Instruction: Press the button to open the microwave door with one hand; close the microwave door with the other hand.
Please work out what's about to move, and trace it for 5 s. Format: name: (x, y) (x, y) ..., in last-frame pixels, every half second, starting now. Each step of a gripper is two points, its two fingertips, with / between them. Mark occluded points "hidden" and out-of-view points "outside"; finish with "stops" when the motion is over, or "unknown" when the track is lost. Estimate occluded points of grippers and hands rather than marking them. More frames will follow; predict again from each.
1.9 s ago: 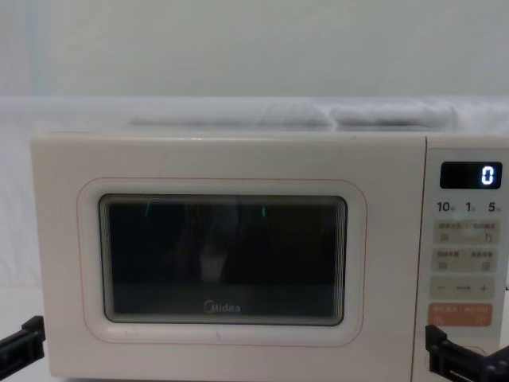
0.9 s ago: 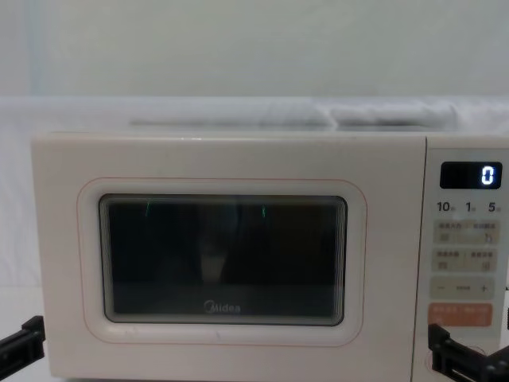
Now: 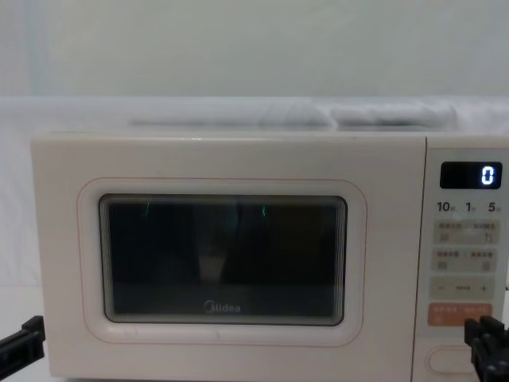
right gripper: (472, 329)/(486, 326) (476, 329)/(484, 327) (463, 349)/(472, 345) (447, 364)/(455, 361) (435, 374)/(443, 371) (442, 365)/(450, 363) (451, 358)/(459, 356) (458, 359)/(466, 357) (453, 358)/(461, 355) (446, 356)/(454, 354) (432, 356)/(440, 353)

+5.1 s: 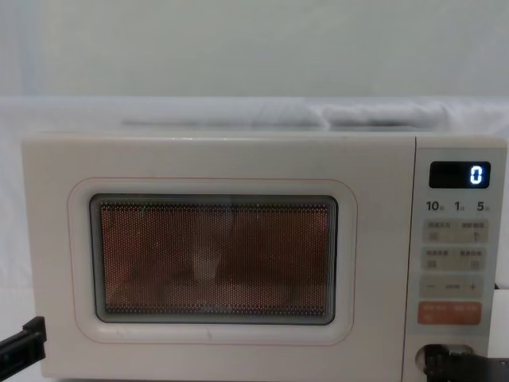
white microwave door with window: (220, 258) (224, 257) (228, 258) (215, 261) (174, 264) (132, 267) (107, 269) stops
right gripper: (429, 356)/(437, 353) (425, 356)/(433, 353) (428, 356)/(436, 353) (432, 357)/(440, 354) (438, 357)/(446, 355) (444, 357)/(452, 355) (447, 357)/(455, 355) outside outside outside outside

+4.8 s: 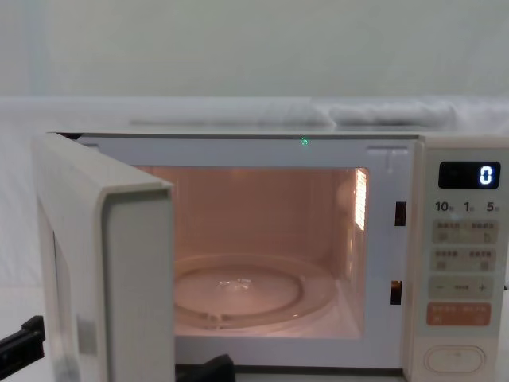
left gripper: (37, 326)/(0, 310) (37, 326)/(0, 310) (37, 326)/(0, 310) (37, 326)/(0, 310) (37, 326)/(0, 310) (28, 326)/(0, 312) (19, 325)/(0, 314) outside outside outside outside

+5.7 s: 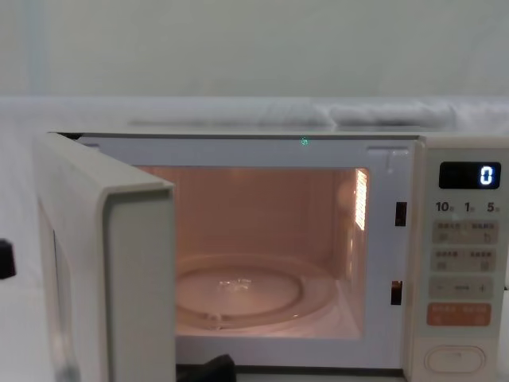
white microwave door with window: (107, 269) (113, 269) (145, 270) (193, 269) (215, 267) (229, 264) (231, 263) (233, 262) (233, 261) stops
left gripper: (11, 260)/(3, 255) (37, 223)/(29, 217) (100, 215)/(92, 209) (178, 215)/(170, 209) (230, 206)/(222, 201) (274, 195)/(266, 190) (305, 180)/(297, 176) (337, 166)/(329, 163) (360, 159)/(352, 156) (373, 162)/(365, 159) (380, 160)/(372, 157)

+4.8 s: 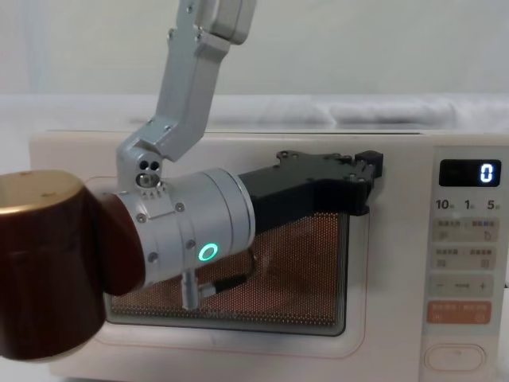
left gripper: (380, 164)/(372, 161) (380, 154)/(372, 151) (379, 158)/(371, 154) (389, 159)/(381, 156) (387, 159)/(379, 156) (342, 152)/(333, 149) (186, 155)/(177, 152) (44, 201)/(35, 198) outside outside outside

